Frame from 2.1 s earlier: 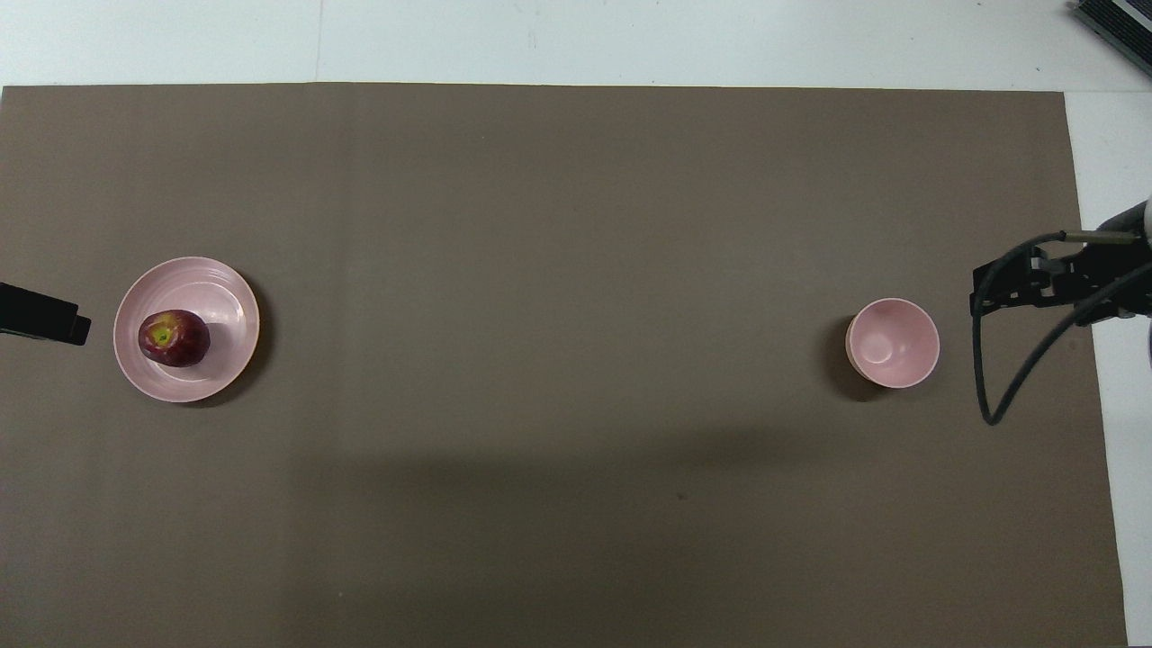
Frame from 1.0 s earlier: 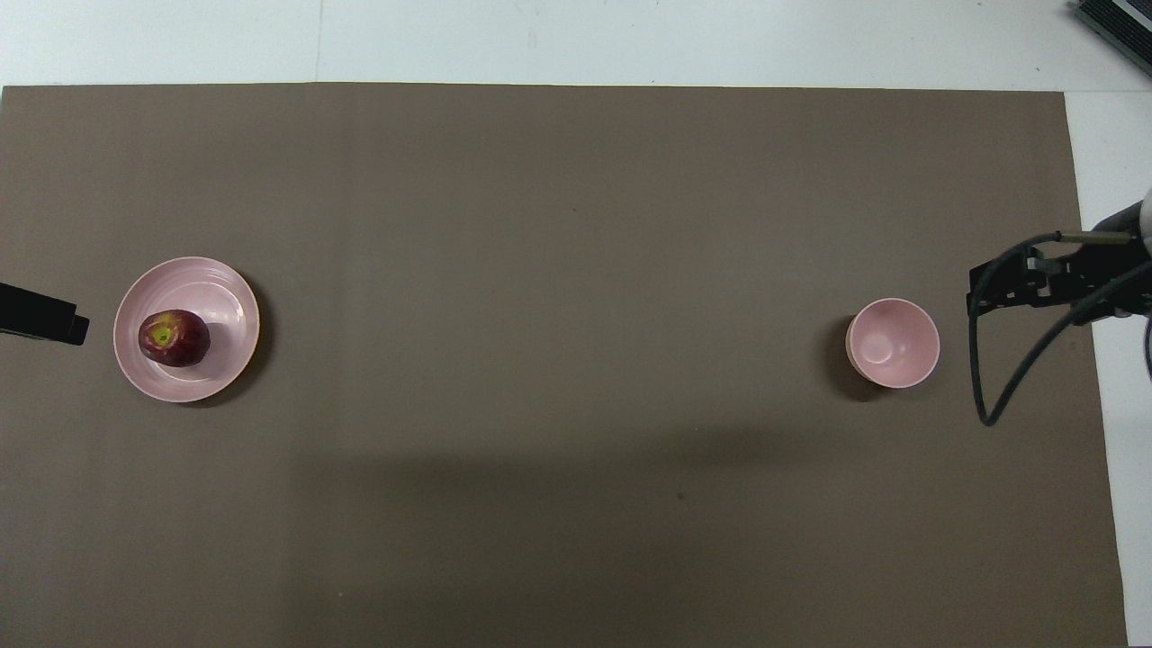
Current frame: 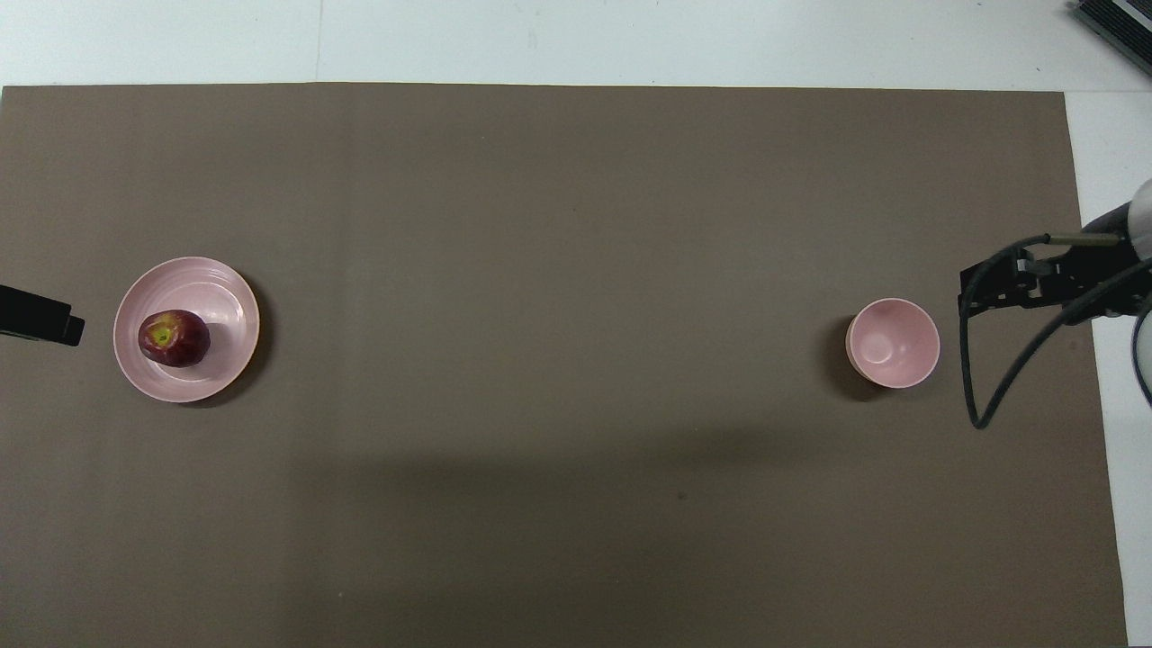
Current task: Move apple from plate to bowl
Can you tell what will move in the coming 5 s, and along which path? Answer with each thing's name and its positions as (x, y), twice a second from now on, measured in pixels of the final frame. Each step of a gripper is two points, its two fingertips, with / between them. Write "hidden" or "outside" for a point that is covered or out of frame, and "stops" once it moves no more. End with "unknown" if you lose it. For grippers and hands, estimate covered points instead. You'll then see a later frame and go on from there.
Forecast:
dark red apple: (173, 337) (173, 337) (173, 337) (173, 337) (173, 337) (173, 337) (173, 337) (170, 328) (165, 314) (252, 318) (347, 319)
robot's left gripper: (70, 330)/outside (73, 334)/outside (76, 336)/outside (123, 347)/(27, 328) (147, 344)/(64, 332) (153, 335)/(80, 318) (184, 330)/(116, 315) (202, 346)/(139, 332) (186, 319)/(135, 310) (265, 325)/(219, 321) (366, 313)/(331, 319)
robot's right gripper: (1065, 313)/(966, 306) (1061, 313)/(962, 307) (1054, 313)/(955, 308) (1008, 309)/(917, 303) (894, 317)/(814, 296) (773, 323)/(702, 284) (657, 320)/(604, 256) (600, 338)/(553, 265) (536, 338)/(497, 263) (482, 341)/(455, 261) (442, 337)/(437, 250)

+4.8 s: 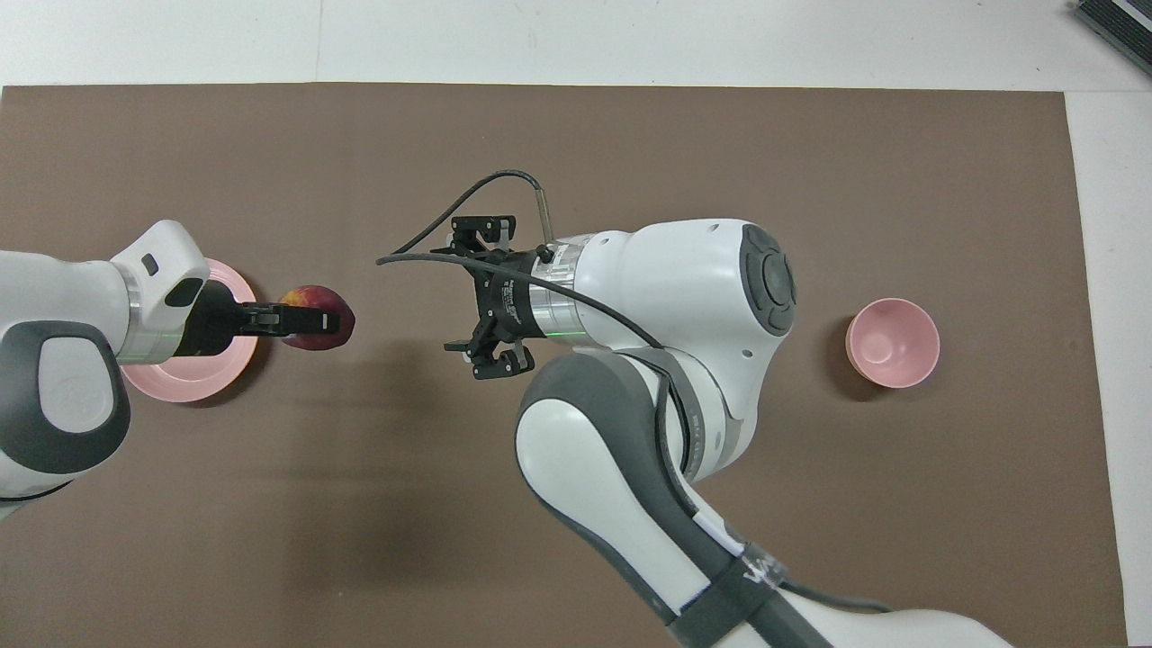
dark red apple: (317, 317) (377, 320) (397, 319) (419, 317) (426, 317) (428, 316) (441, 312) (509, 292) (619, 269) (734, 263) (874, 284)
robot's left gripper: (332, 319)/(292, 319) (389, 322)/(361, 331) (403, 324)/(381, 335) (435, 313)/(408, 321) (443, 316)/(415, 324) (442, 310)/(409, 322) (415, 303)/(374, 315) (339, 332)/(274, 318) (276, 319)/(200, 295) (180, 300)/(84, 269) (156, 285)/(59, 258)
robot's right gripper: (453, 340)/(440, 255) (443, 339)/(442, 253) (444, 344)/(443, 261) (427, 361)/(424, 278) (425, 350)/(423, 285) (424, 350)/(422, 285) (436, 348)/(434, 285) (516, 322)/(505, 261) (632, 285)/(599, 236) (759, 268)/(710, 240) (905, 285)/(850, 270)

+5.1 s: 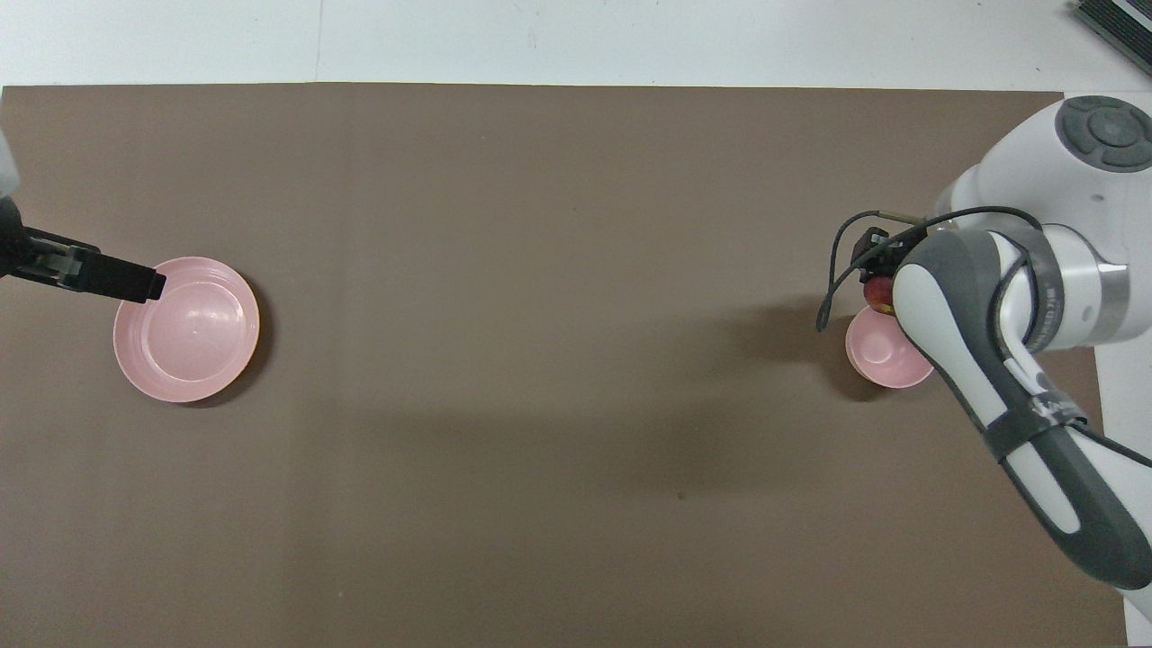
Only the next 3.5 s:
dark red apple: (893, 288) (893, 347) stops
robot's left gripper: (155, 284)/(57, 257) (140, 280)/(41, 253) (109, 282)/(7, 260) (100, 283)/outside (94, 283)/outside (94, 283)/outside (94, 283)/outside (96, 302)/outside
robot's right gripper: (920, 291)/(865, 275) (914, 351)/(864, 336) (964, 329)/(891, 308) (1040, 280)/(953, 267) (1091, 321)/(991, 305) (1105, 330)/(1002, 314) stops

